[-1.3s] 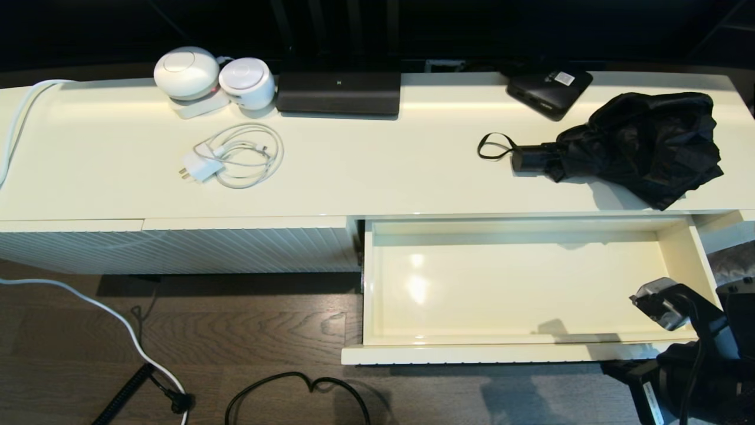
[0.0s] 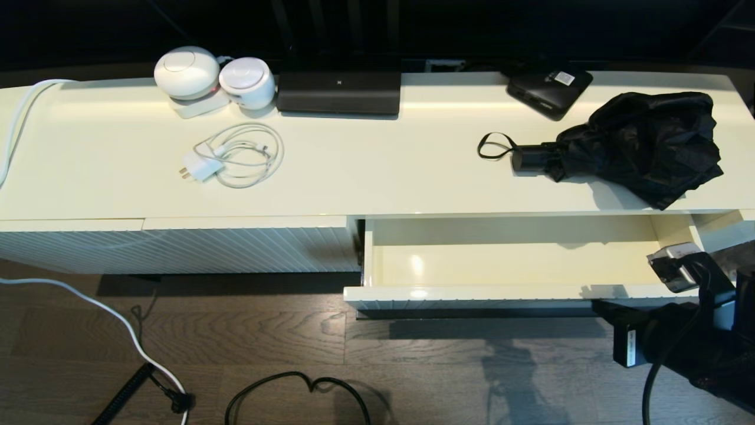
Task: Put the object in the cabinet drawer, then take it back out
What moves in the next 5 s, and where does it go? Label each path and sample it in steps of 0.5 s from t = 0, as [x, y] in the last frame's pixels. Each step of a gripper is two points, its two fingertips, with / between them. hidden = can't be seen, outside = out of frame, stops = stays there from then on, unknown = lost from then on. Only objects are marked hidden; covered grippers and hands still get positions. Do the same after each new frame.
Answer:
cream cabinet drawer: [526, 248] [524, 238] [522, 228] [521, 227] [520, 223] [519, 216] [518, 209] [516, 196] stops
robot's right gripper: [594, 308]/[595, 308] [585, 292]/[586, 292] [569, 285]/[570, 285] [550, 298]/[551, 298] [545, 278]/[546, 278] [546, 269]/[548, 269] [540, 261]/[541, 260] [528, 248]/[530, 248] [525, 241]/[526, 240] [548, 246]/[550, 245] [653, 254]/[655, 254]

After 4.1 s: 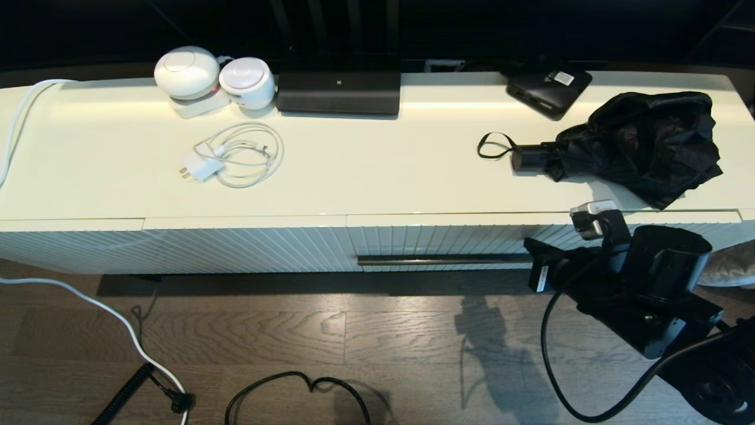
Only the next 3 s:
robot's right gripper: [525, 240]/[526, 240] [556, 244]/[557, 244] [679, 261]/[680, 260] outside outside outside outside

